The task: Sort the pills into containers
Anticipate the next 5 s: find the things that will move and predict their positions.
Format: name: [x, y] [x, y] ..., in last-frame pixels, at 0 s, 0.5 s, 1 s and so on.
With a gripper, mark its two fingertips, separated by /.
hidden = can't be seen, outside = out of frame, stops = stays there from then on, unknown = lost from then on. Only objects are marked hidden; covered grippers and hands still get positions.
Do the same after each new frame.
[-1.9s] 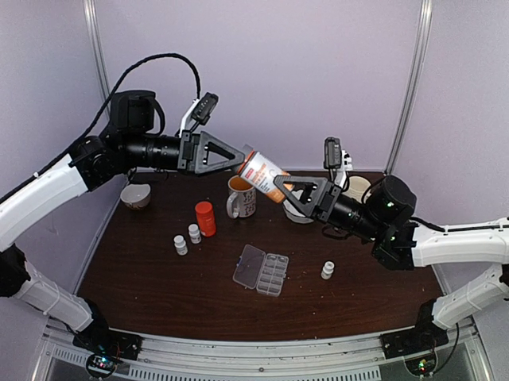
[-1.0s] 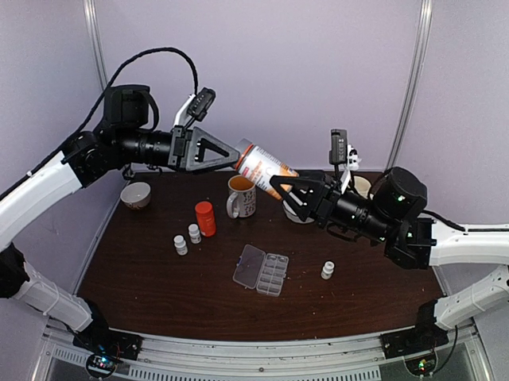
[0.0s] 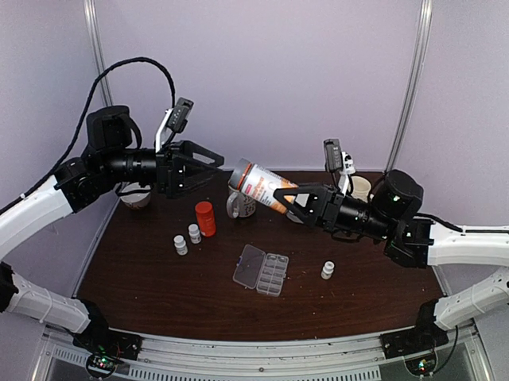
orange and white pill bottle: [266, 188] [245, 205] [240, 207] [241, 205] [243, 203] [247, 198] [253, 190] [242, 213] [240, 216] [236, 217] [247, 203]
grey bottle cap: [239, 174] [217, 195] [211, 198] [212, 196] [213, 194] [217, 186] [223, 180] [214, 205] [211, 210] [206, 211] [217, 194]
robot's left gripper: [222, 160]/[221, 174] [212, 161]/[202, 209] [219, 177]/[208, 221] [222, 177]/[211, 223] [220, 185]/[214, 213] [225, 179]/[219, 201] [230, 177]/[229, 179] [205, 156]/[198, 186] [201, 180]/[192, 240] [212, 188]/[204, 236] [212, 196]/[207, 227]
robot's right gripper: [276, 194]/[277, 191] [258, 206]/[256, 206] [253, 207]/[251, 208] [254, 206]/[251, 207] [253, 207]/[250, 208] [257, 205]/[257, 198] [261, 201]/[264, 187] [252, 217]/[255, 211] [253, 218]/[252, 216] [250, 218]/[247, 217] [248, 218]/[245, 218]

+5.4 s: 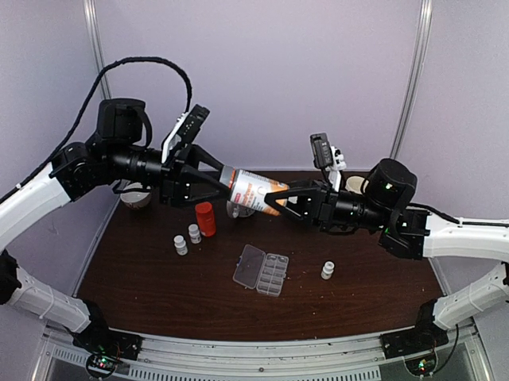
orange and white pill bottle: [257, 191] [275, 193] [274, 204] [261, 216] [245, 216] [236, 213] [232, 209] [230, 208] [231, 202] [237, 190] [245, 179]
grey bottle cap: [227, 181] [246, 182] [245, 196] [234, 209] [218, 208] [210, 204] [206, 198] [203, 198] [205, 190] [210, 178] [215, 167]
robot's left gripper: [231, 176]/[229, 192] [253, 189]/[254, 177] [258, 196]/[260, 177] [235, 171]/[238, 164] [188, 158]/[185, 205] [195, 177]/[184, 230] [200, 179]/[191, 230] [207, 178]/[198, 224] [208, 184]/[205, 203] [211, 168]/[214, 174] [218, 172]/[222, 157]
robot's right gripper: [266, 200]/[265, 193] [283, 205]/[289, 190] [288, 210]/[294, 195] [272, 226]/[275, 218] [259, 217]/[255, 218] [254, 208]/[240, 213] [250, 205]/[236, 210] [249, 206]/[236, 211] [249, 205]/[236, 210] [250, 191]/[241, 191] [254, 188]/[253, 180]

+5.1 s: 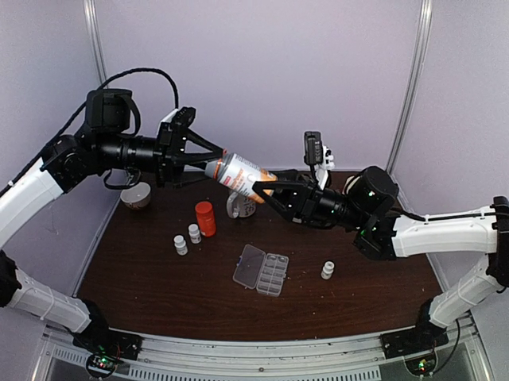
orange and white pill bottle: [246, 177] [247, 189] [249, 202] [259, 219] [266, 231] [273, 243] [281, 254] [285, 263] [288, 270] [287, 273] [284, 276]
grey bottle cap: [216, 165] [202, 170] [191, 175] hidden hidden hidden [195, 267] stops
robot's left gripper: [218, 172]/[222, 156] [203, 170]/[206, 152] [184, 183]/[194, 178] [179, 241]/[193, 244] [183, 261]/[197, 264] [192, 264]/[206, 268] [188, 258]/[208, 265] [176, 245]/[205, 253] [178, 239]/[206, 244] [185, 240]/[211, 245] [188, 242]/[213, 247]
robot's right gripper: [254, 188]/[254, 180] [259, 206]/[258, 198] [262, 204]/[260, 199] [273, 221]/[271, 217] [277, 236]/[275, 232] [284, 246]/[283, 243] [292, 257]/[292, 254] [298, 266]/[299, 263] [298, 273]/[301, 273] [297, 277]/[301, 278] [291, 277]/[297, 279]

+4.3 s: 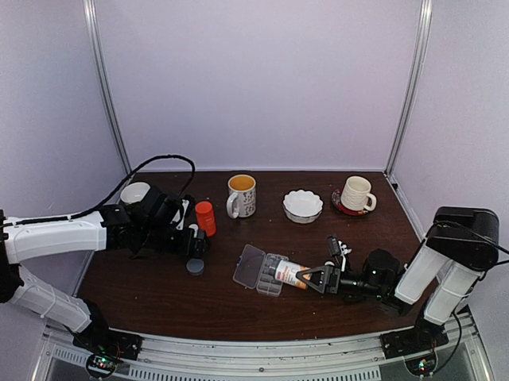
orange and white pill bottle: [288, 271] [285, 275] [283, 278] stops
robot's left gripper: [183, 241]/[210, 246] [188, 240]/[214, 245] [188, 242]/[213, 247] [206, 249]/[227, 253] [214, 256]/[234, 260] stops
robot's right gripper: [298, 274]/[302, 275] [292, 277]/[298, 278] [291, 280]/[298, 282] stops

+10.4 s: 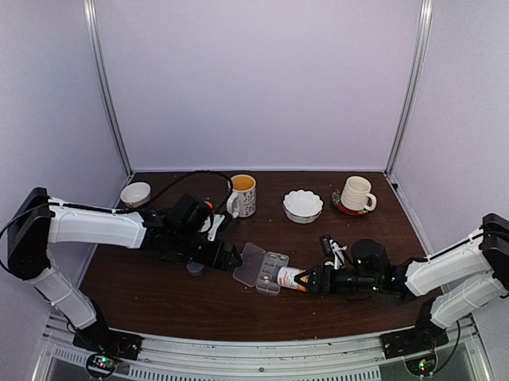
robot's left gripper: [221, 258]/[241, 264] [229, 263]/[246, 266] [234, 267]/[244, 268] stops

